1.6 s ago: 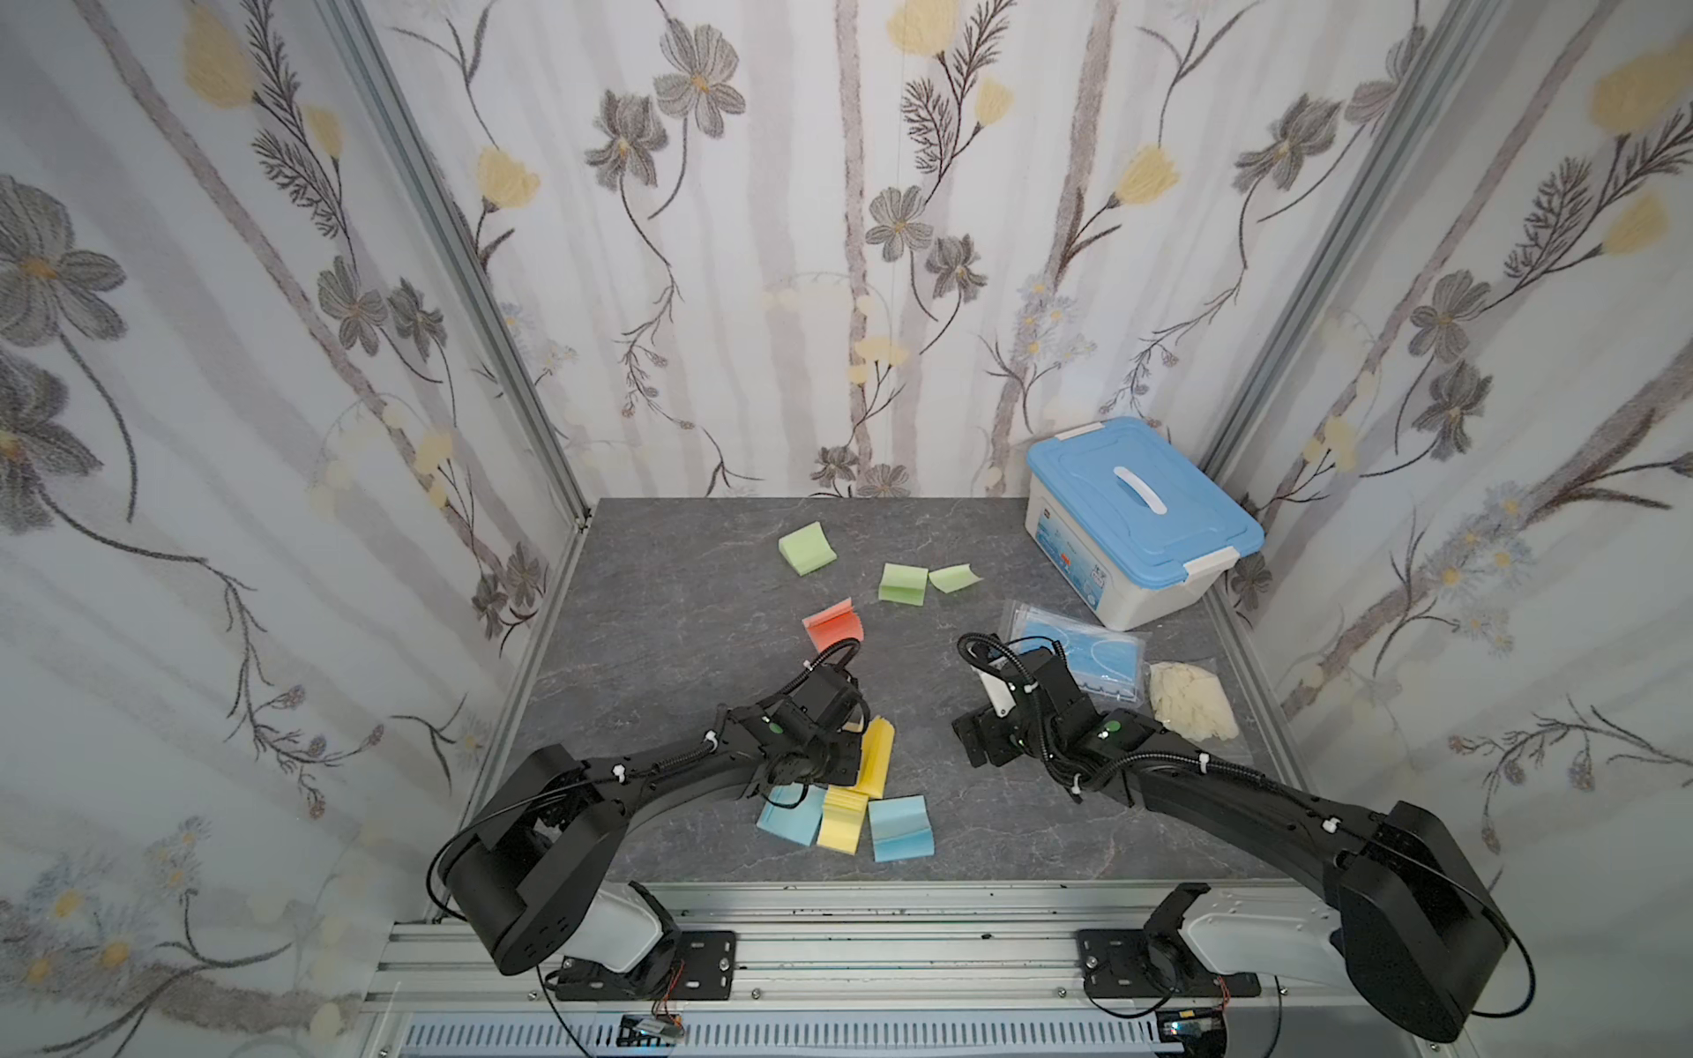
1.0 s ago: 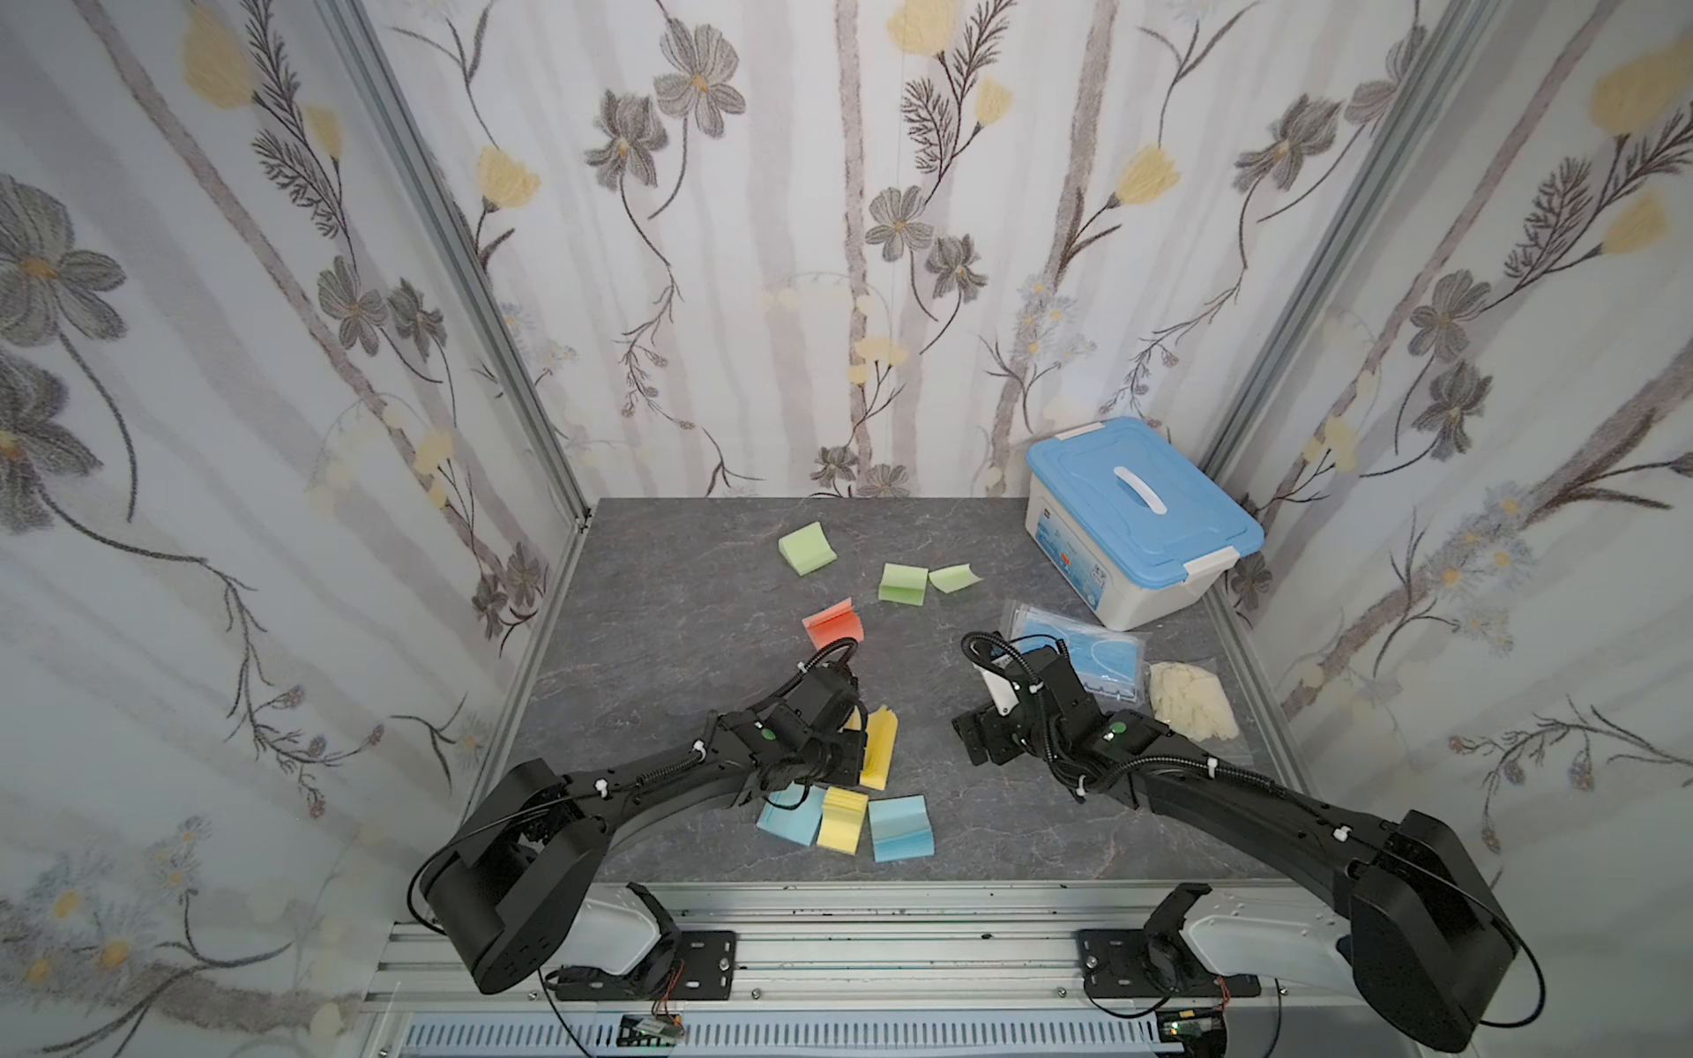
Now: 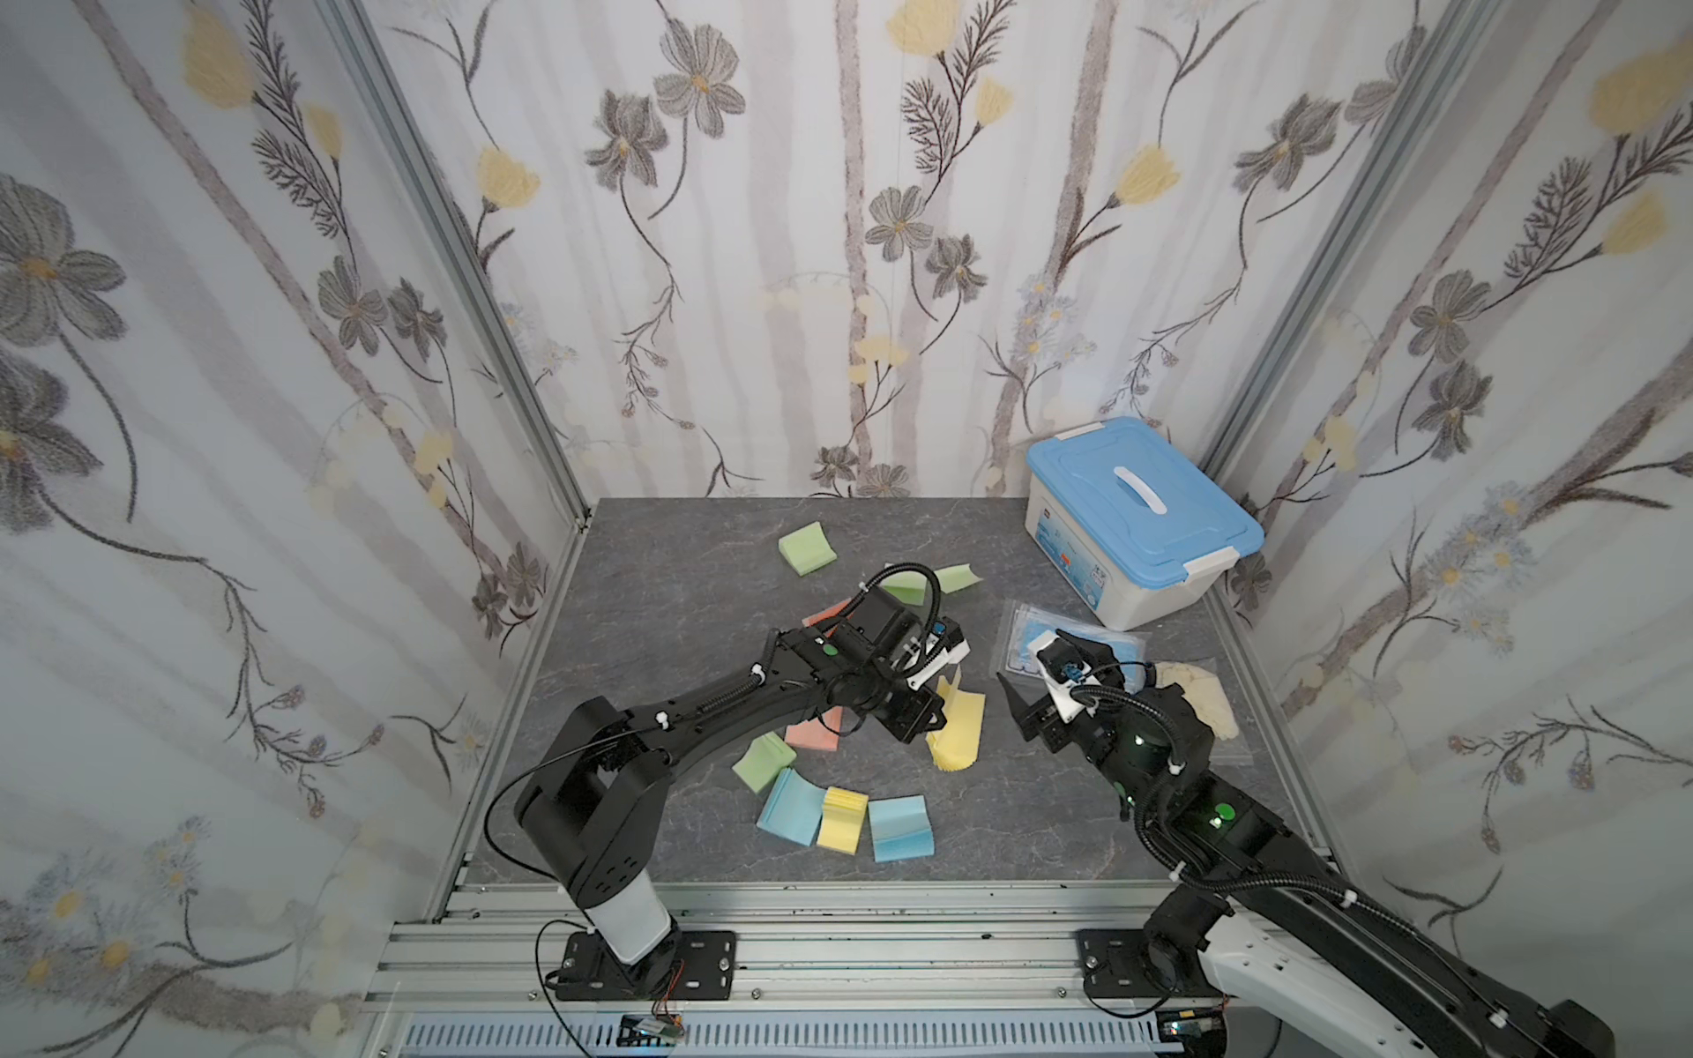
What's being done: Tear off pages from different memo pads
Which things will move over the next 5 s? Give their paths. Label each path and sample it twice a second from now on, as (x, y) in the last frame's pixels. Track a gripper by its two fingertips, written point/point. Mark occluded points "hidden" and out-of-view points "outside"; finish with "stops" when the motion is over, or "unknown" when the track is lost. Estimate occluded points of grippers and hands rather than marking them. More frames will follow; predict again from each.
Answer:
pale yellow memo page: (955, 727) (953, 738) (951, 748) (949, 757) (946, 758) (944, 758) (943, 758) (946, 748) (940, 730) (934, 712) (931, 693)
left gripper: (944, 712)/(936, 722) (936, 721)/(927, 732) (927, 730)/(918, 741) (919, 736)/(908, 748) (913, 726)/(900, 744) (907, 717)/(892, 741) (900, 707)/(884, 737) (897, 703)/(878, 734) (913, 712)/(893, 738) (928, 722)/(907, 743) (913, 709)/(905, 719)
right gripper: (1000, 680)/(1026, 735) (981, 696)/(1004, 740) (962, 712)/(981, 745) (945, 726)/(961, 749) (938, 731)/(953, 752) (930, 736)/(945, 754) (923, 739)/(939, 756) (925, 730)/(938, 750) (935, 715)/(944, 734) (944, 701)/(950, 717) (947, 680)/(955, 693)

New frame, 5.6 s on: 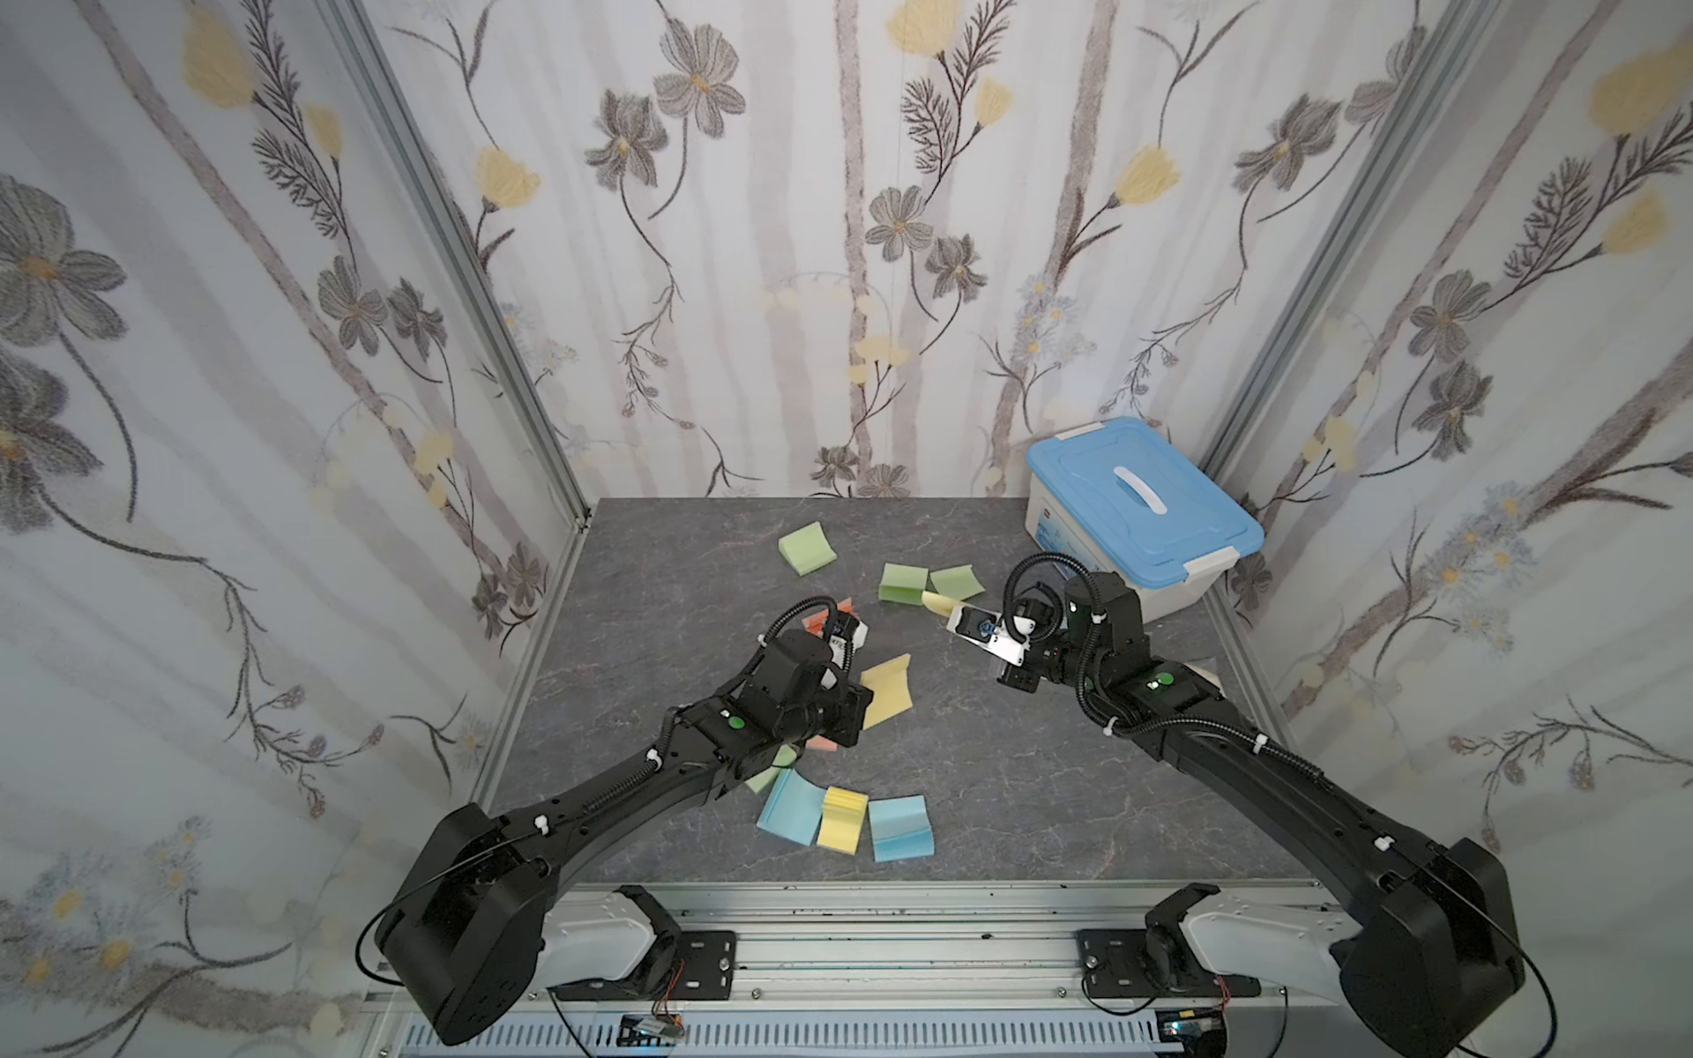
yellow memo pad: (884, 690) (844, 685) (845, 685) (848, 687) (868, 669) (888, 648) (896, 637) (910, 635) (920, 643) (912, 649) (899, 643)
left gripper: (870, 696)/(865, 706) (831, 698)/(828, 712) (832, 698)/(829, 712) (837, 698)/(835, 712) (858, 676)/(856, 689) (880, 649)/(877, 662) (888, 628)/(883, 641) (901, 623)/(894, 635) (909, 632)/(901, 643) (898, 638)/(891, 649) (883, 631)/(878, 642)
right gripper: (950, 611)/(952, 622) (926, 616)/(934, 630) (922, 622)/(930, 633) (930, 624)/(935, 637) (944, 602)/(955, 635) (964, 587)/(980, 639) (995, 623)/(1011, 672) (1005, 639)/(1022, 686) (1002, 642)/(1020, 690) stops

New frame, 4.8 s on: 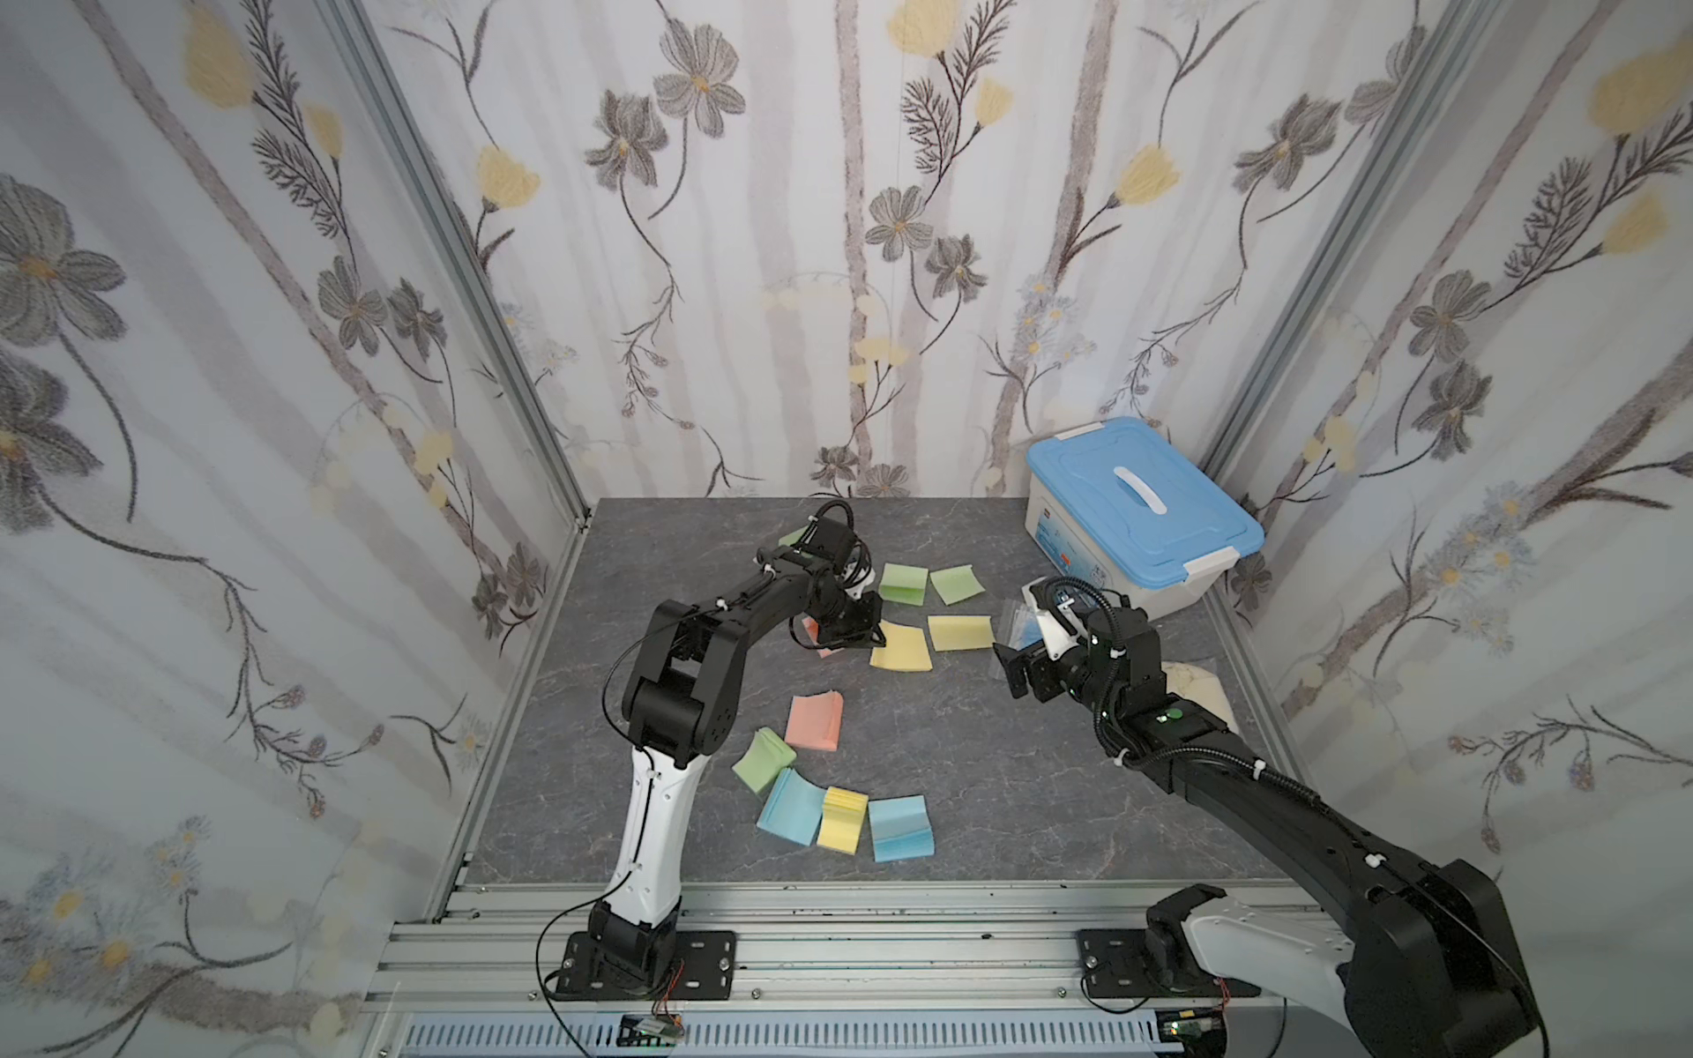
blue memo pad: (902, 828) (902, 828) (902, 828) (902, 828) (902, 828) (902, 828) (902, 828) (899, 814) (893, 771) stops
light blue memo page: (902, 828) (902, 828) (902, 828) (902, 828) (902, 828) (902, 828) (902, 828) (899, 814) (893, 771) stops
left gripper: (884, 635)/(878, 645) (882, 627)/(877, 637) (881, 607)/(878, 625) (878, 608)/(876, 638) (868, 679)/(860, 710) (859, 750)/(844, 782) (840, 758)/(829, 792) (831, 764)/(820, 796) (836, 767)/(825, 799) (872, 754)/(862, 784) (896, 762)/(881, 787)
right gripper: (995, 645)/(1016, 696) (991, 649)/(1013, 697) (988, 651)/(1009, 698) (980, 673)/(1004, 718) (966, 741)/(994, 779) (952, 809)/(984, 840) (937, 854)/(967, 888) (913, 838)/(940, 870) (916, 774)/(940, 805) (938, 759)/(961, 792) (954, 759)/(976, 796)

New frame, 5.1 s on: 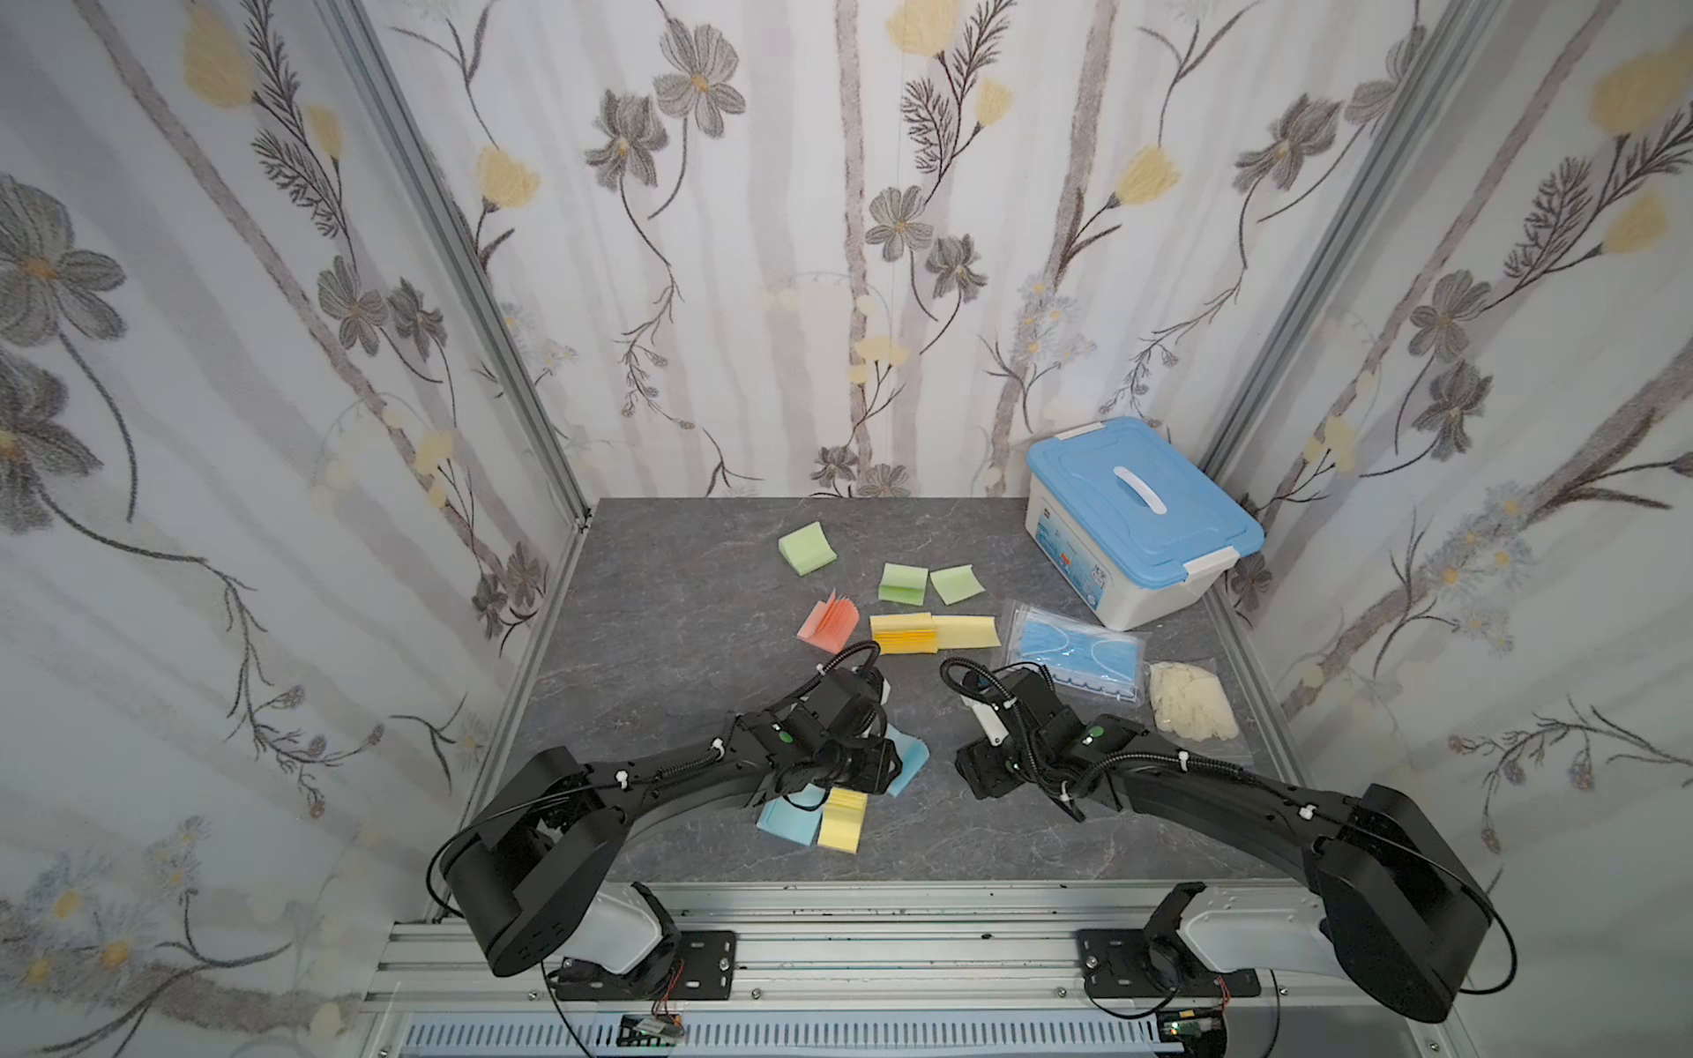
right gripper: (958, 759)/(979, 796) (960, 760)/(981, 797) (958, 762)/(981, 799) (956, 760)/(979, 797) (944, 750)/(965, 787) (915, 730)/(936, 765) (918, 732)/(939, 766) (939, 743)/(963, 780) (942, 746)/(966, 783) (944, 746)/(966, 783) (930, 738)/(952, 774)

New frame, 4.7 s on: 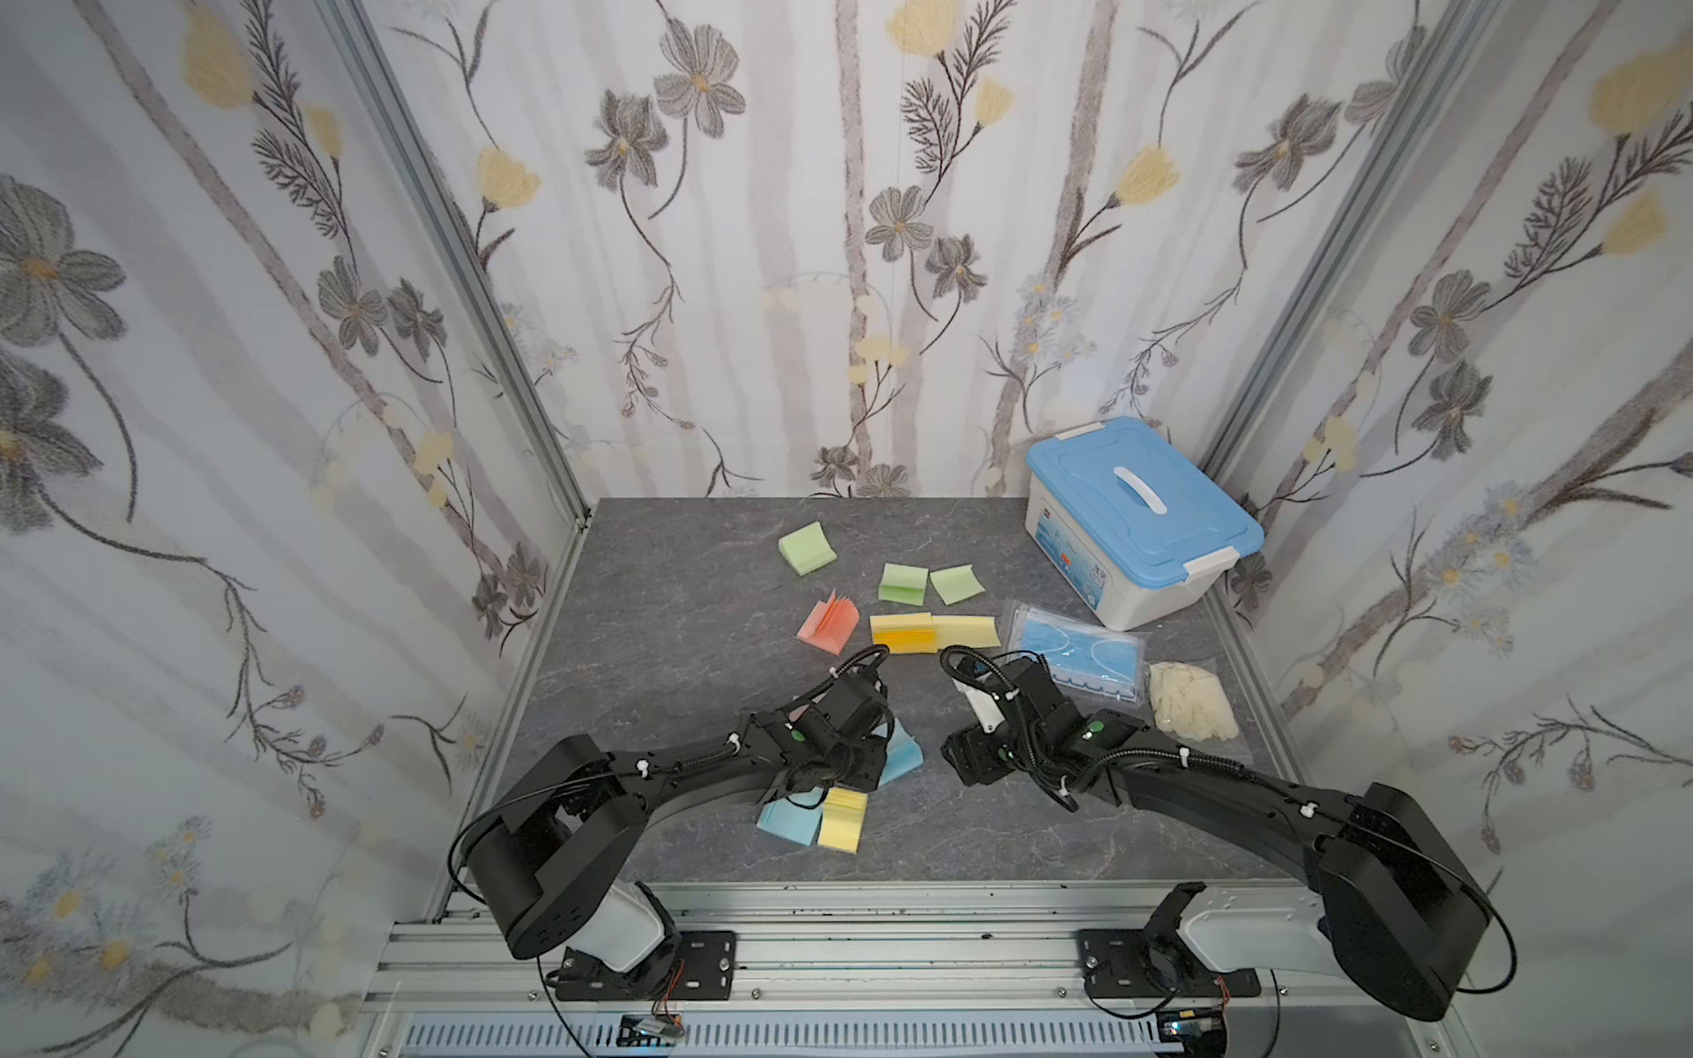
blue memo pad: (889, 754) (891, 754) (889, 754) (885, 754) (877, 756) (872, 746) (878, 732) (880, 752) (883, 740) (860, 725) (837, 720)
light blue memo page: (889, 754) (891, 754) (889, 754) (885, 754) (877, 756) (872, 746) (878, 731) (884, 742) (890, 729) (913, 661) (933, 661)
left gripper: (884, 767)/(873, 788) (880, 757)/(870, 782) (863, 744)/(854, 772) (823, 735)/(816, 768) (796, 740)/(791, 774) (811, 735)/(802, 773) (850, 726)/(829, 770) (886, 747)/(855, 784) (883, 747)/(864, 767) (860, 735)/(848, 749) (837, 731)/(827, 745)
right gripper: (944, 746)/(966, 783) (920, 733)/(942, 768) (897, 728)/(921, 761) (881, 734)/(904, 762) (869, 736)/(890, 760) (867, 725)/(890, 750) (878, 709)/(899, 729) (895, 725)/(906, 734) (908, 715)/(918, 723) (925, 665)/(931, 675) (932, 662)/(939, 673)

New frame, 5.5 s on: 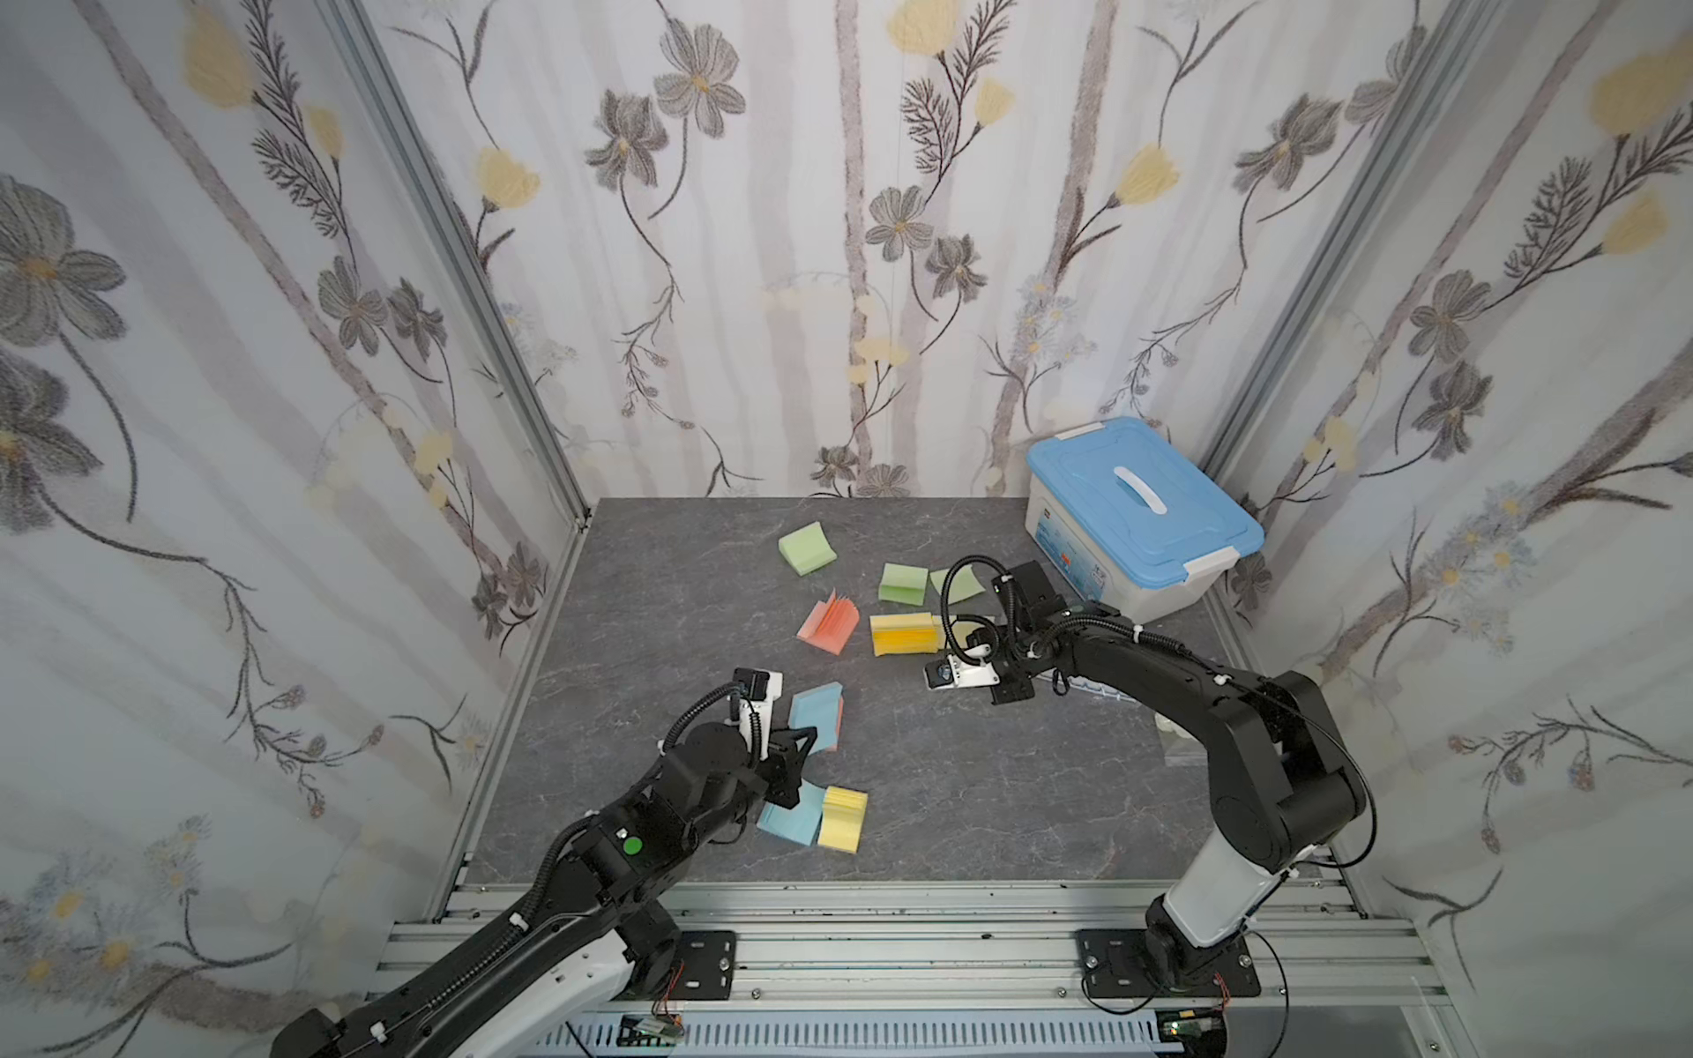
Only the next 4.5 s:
blue memo pad: (815, 717) (822, 713) (836, 706) (874, 694) (906, 683) stops
small yellow memo pad: (841, 820) (841, 820) (841, 820) (841, 820) (841, 820) (841, 820) (841, 820) (841, 820) (841, 820) (867, 796)
left gripper: (815, 730)/(807, 743) (822, 728)/(814, 739) (839, 717)/(831, 730) (878, 701)/(872, 714) (912, 685)/(906, 698) (917, 668)/(908, 685) (896, 669)/(892, 701) (851, 762)/(841, 793) (849, 804)/(838, 840) (882, 789)/(871, 819)
right gripper: (936, 672)/(944, 685) (950, 651)/(964, 674) (973, 624)/(995, 667) (1022, 642)/(1031, 687) (1058, 658)/(1059, 705) (1045, 665)/(1048, 713) (1022, 682)/(1030, 728) (959, 745)/(980, 786) (940, 770)/(965, 811) (949, 771)/(975, 814)

